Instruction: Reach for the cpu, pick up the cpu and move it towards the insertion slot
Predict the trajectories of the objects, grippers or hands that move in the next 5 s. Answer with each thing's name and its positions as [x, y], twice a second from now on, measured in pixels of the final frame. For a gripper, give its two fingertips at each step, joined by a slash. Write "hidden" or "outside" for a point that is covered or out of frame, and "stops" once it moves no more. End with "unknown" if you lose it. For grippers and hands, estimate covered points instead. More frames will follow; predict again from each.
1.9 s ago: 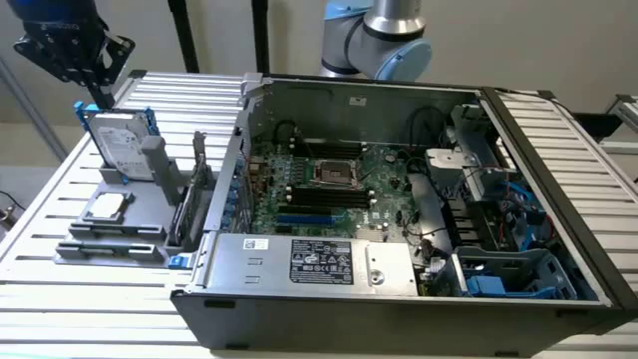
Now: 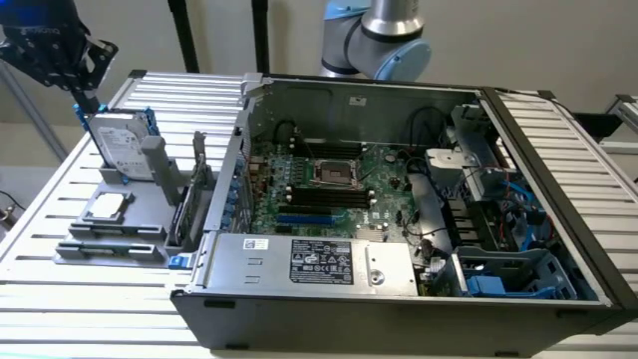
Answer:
gripper: [92, 112]/[91, 112] [75, 115]/[74, 115] [60, 118]/[59, 118] [59, 118]/[58, 118] [66, 118]/[51, 118] [73, 118]/[43, 117] [80, 120]/[38, 118] [82, 126]/[41, 124] [83, 134]/[43, 131] [85, 141]/[45, 138] [87, 147]/[48, 144]

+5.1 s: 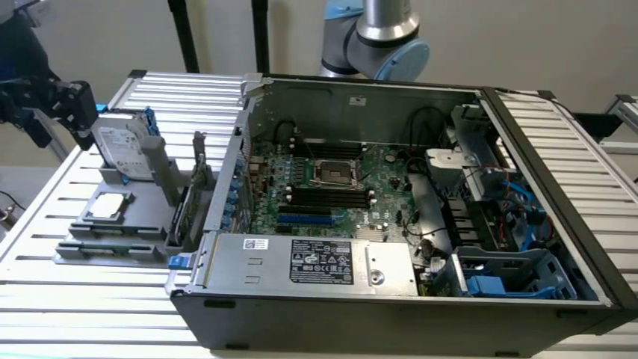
gripper: [87, 148]/[48, 145] [90, 153]/[51, 151] [92, 158]/[54, 156] [95, 163]/[57, 161] [97, 168]/[60, 166] [100, 172]/[63, 170] [102, 176]/[66, 174] [106, 180]/[70, 178] [108, 184]/[73, 182] [111, 188]/[76, 186] [114, 192]/[79, 190]

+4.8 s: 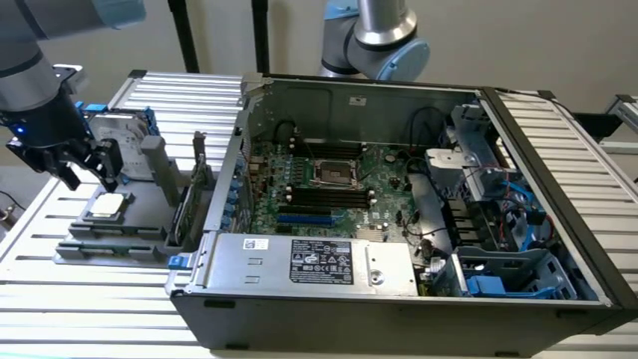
gripper: [113, 190]/[78, 188] [115, 194]/[81, 192] [117, 198]/[84, 196] [120, 201]/[86, 199] [122, 204]/[89, 202] stops

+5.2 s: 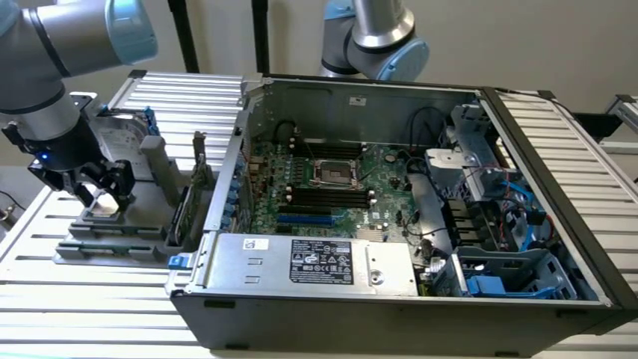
silver square CPU: [107, 205] [107, 205] [107, 205] [107, 205] [107, 205] [107, 205] [106, 205] [105, 204] [104, 202] [101, 197] [97, 191]
gripper: [124, 206]/[91, 204] [126, 206]/[93, 205] [126, 206]/[93, 205] [125, 206]/[93, 205] [125, 206]/[92, 205] [125, 206]/[92, 205] [124, 206]/[92, 205] [122, 206]/[95, 205] [120, 204]/[94, 203] [118, 200]/[91, 199] [114, 194]/[87, 193]

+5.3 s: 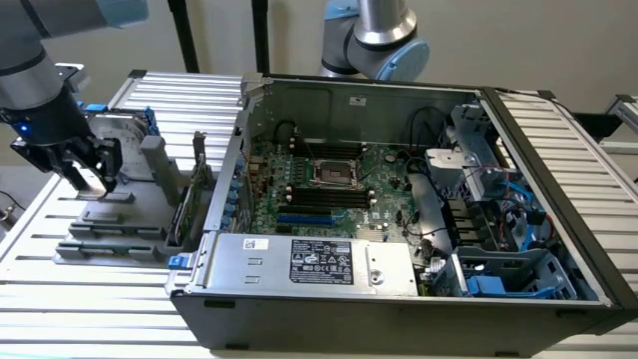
silver square CPU: [94, 187] [87, 178] [82, 168] [79, 158] [85, 148] [97, 138] [109, 130] [124, 125] [139, 120] [155, 116] [172, 114]
gripper: [112, 190]/[84, 188] [106, 180]/[77, 179] [100, 170]/[70, 169] [96, 159]/[65, 158] [104, 149]/[72, 147] [115, 139]/[82, 137] [128, 131]/[95, 129] [143, 126]/[110, 124] [159, 121]/[125, 119] [175, 116]/[141, 114] [191, 112]/[157, 110]

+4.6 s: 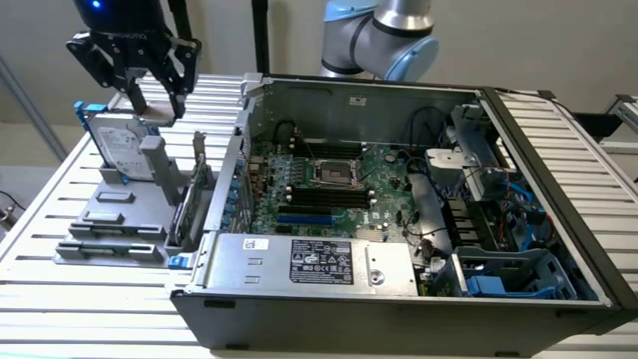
silver square CPU: [158, 116] [176, 113] [193, 111] [211, 109] [228, 107] [246, 105] [264, 105] [282, 105] [298, 105] [314, 105] [324, 105]
gripper: [178, 115]/[144, 113] [195, 112]/[161, 110] [212, 109]/[178, 107] [229, 108]/[195, 106] [247, 108]/[213, 106] [264, 107]/[231, 105] [281, 106]/[248, 104] [298, 106]/[265, 104] [314, 107]/[282, 105] [330, 107]/[298, 105] [344, 107]/[314, 105]

